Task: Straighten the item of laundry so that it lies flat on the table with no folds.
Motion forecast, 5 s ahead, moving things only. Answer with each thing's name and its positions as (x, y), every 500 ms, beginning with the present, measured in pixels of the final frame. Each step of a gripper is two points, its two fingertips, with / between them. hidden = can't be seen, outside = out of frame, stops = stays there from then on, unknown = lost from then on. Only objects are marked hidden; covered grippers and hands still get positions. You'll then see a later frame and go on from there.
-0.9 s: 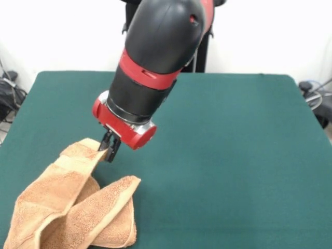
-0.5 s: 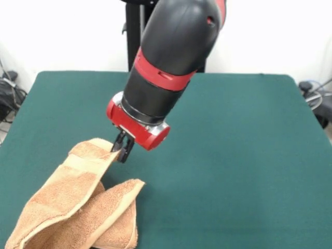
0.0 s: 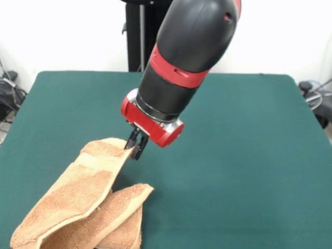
orange towel: (84, 205) (93, 206) (98, 206) (106, 203) (115, 200) (122, 198) (117, 202) (102, 205) (103, 207) (109, 205) (118, 202)
black robot gripper: (125, 149)/(135, 159) (141, 148)/(151, 158) (148, 144)/(158, 155) (166, 144)/(176, 154) (182, 145)/(191, 156) (191, 151)/(200, 164) (178, 171)/(184, 186) (132, 195)/(137, 211) (112, 203)/(118, 218) (125, 194)/(133, 206) (155, 178)/(166, 188)

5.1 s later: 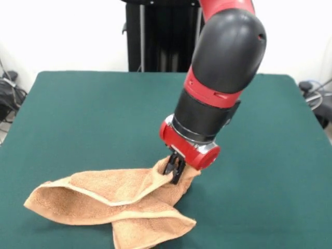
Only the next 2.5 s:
orange towel: (120, 201) (122, 199) (113, 191) (105, 173) (96, 153) (95, 148)
black robot gripper: (163, 175)/(174, 184) (165, 163)/(174, 173) (130, 145)/(134, 154) (93, 124)/(95, 132) (81, 110)/(82, 117) (75, 105)/(76, 112)

